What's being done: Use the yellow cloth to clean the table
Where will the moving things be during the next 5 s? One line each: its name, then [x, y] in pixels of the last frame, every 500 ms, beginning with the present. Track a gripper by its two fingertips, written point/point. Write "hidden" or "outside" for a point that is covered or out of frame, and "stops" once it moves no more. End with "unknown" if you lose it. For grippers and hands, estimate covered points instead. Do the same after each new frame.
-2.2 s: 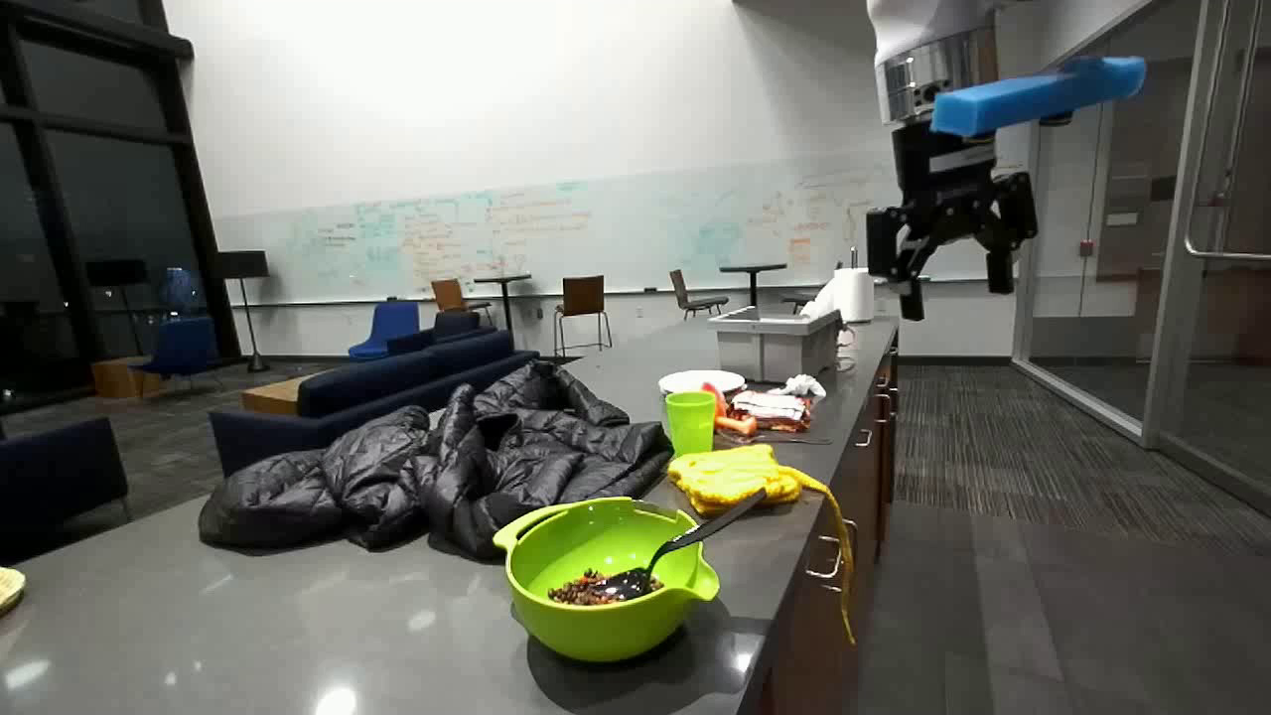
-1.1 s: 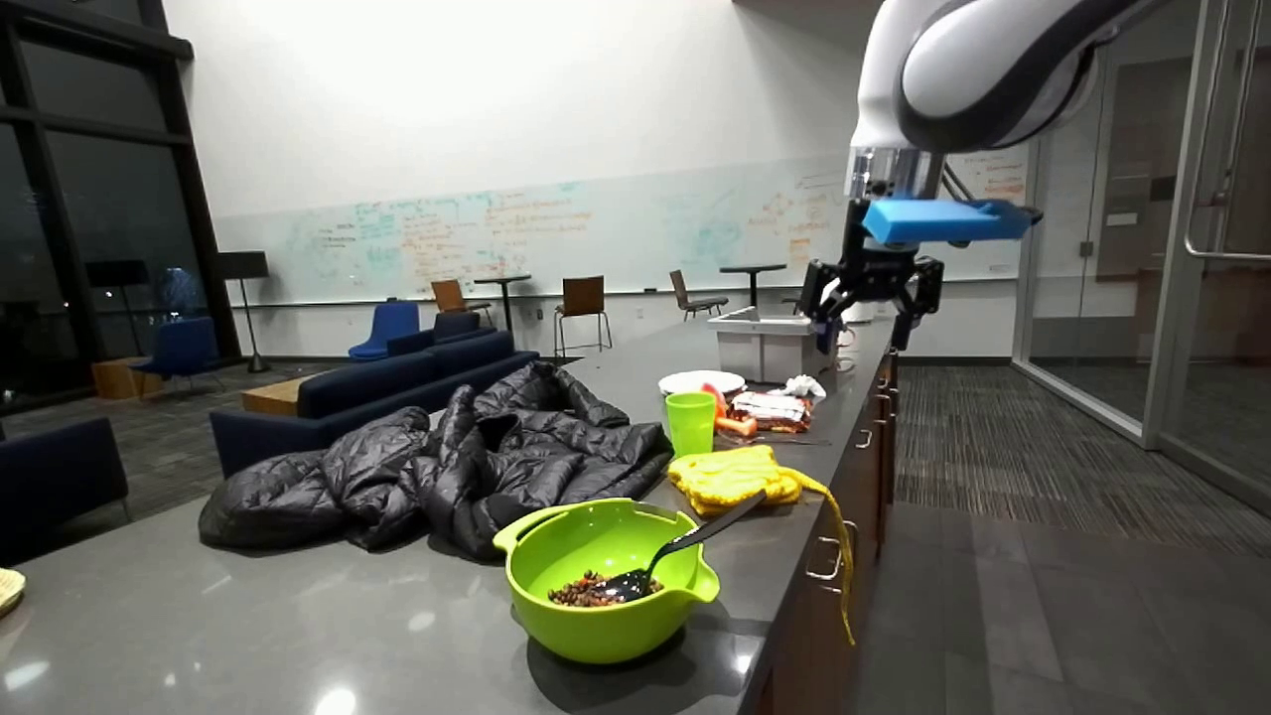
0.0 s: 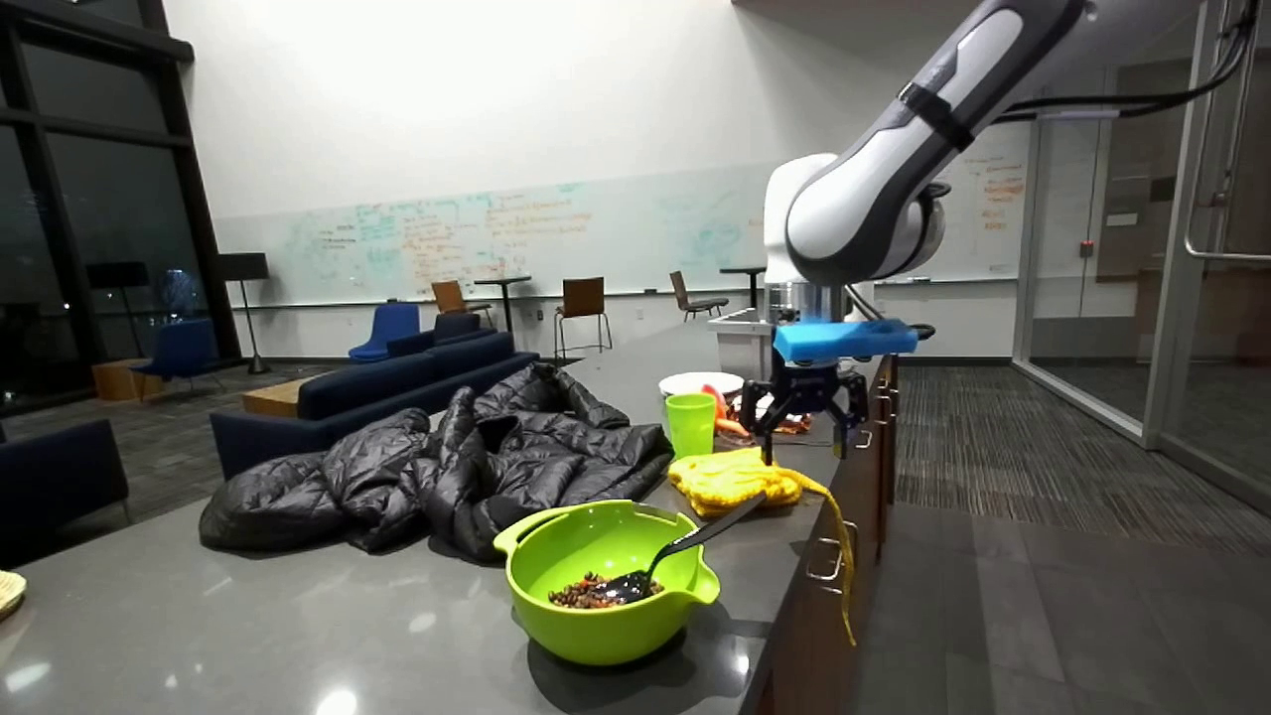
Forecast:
yellow cloth: [735, 479] [735, 479] [735, 479] [735, 479] [735, 479] [735, 479] [735, 479] [735, 481] [733, 485] [729, 492] [720, 508]
gripper: [837, 457]/[769, 463] [828, 453]/[762, 458] [787, 450]/[728, 444] [775, 457]/[719, 450] [792, 465]/[736, 459] [786, 472]/[731, 466] [768, 469]/[714, 468] [770, 492]/[726, 496] [750, 496]/[735, 497] [754, 504]/[743, 505] [754, 515]/[743, 517]

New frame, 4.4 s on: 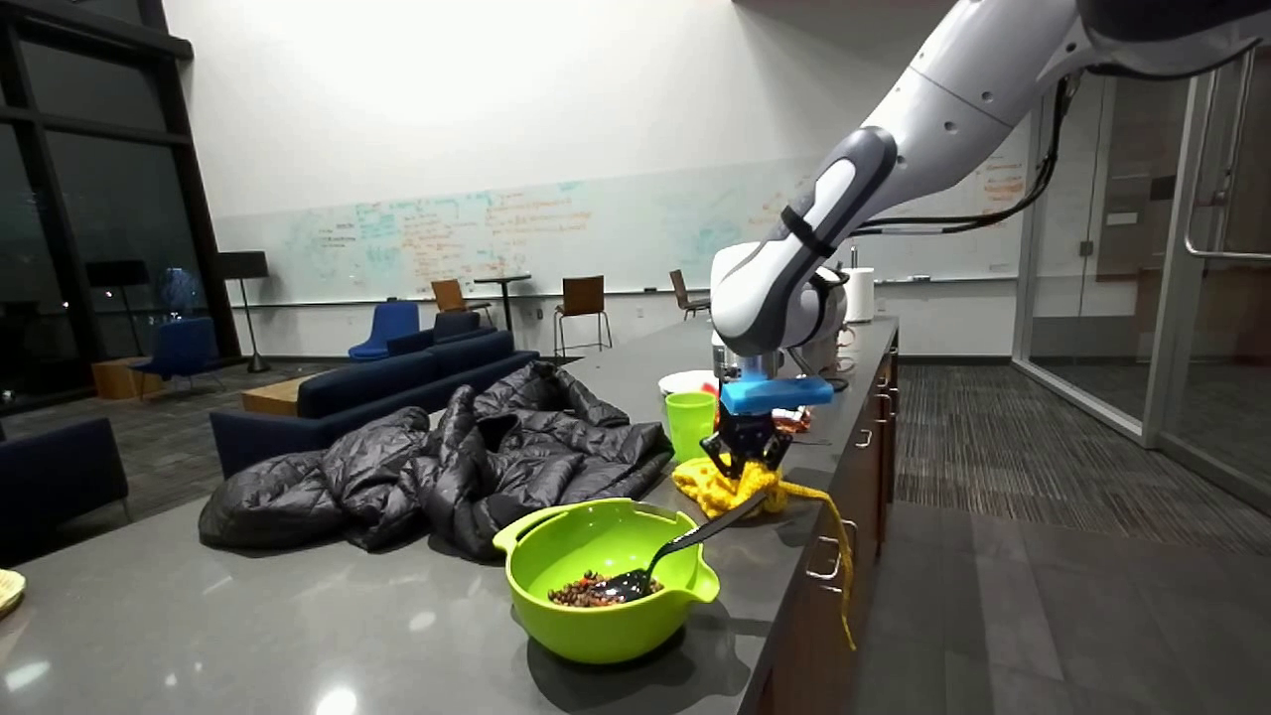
yellow cloth: [731, 489] [721, 505] [712, 522] [699, 530] [713, 510] [744, 475] [779, 454] [767, 460] [736, 484] [715, 507] [721, 504]
gripper: [753, 502]/[742, 503] [755, 512]/[744, 514] [743, 531]/[732, 534] [716, 546]/[706, 550] [722, 529]/[712, 533] [765, 484]/[756, 486] [801, 460]/[791, 460] [787, 467]/[777, 468] [754, 496]/[744, 497] [728, 531]/[717, 533] [737, 522]/[727, 524]

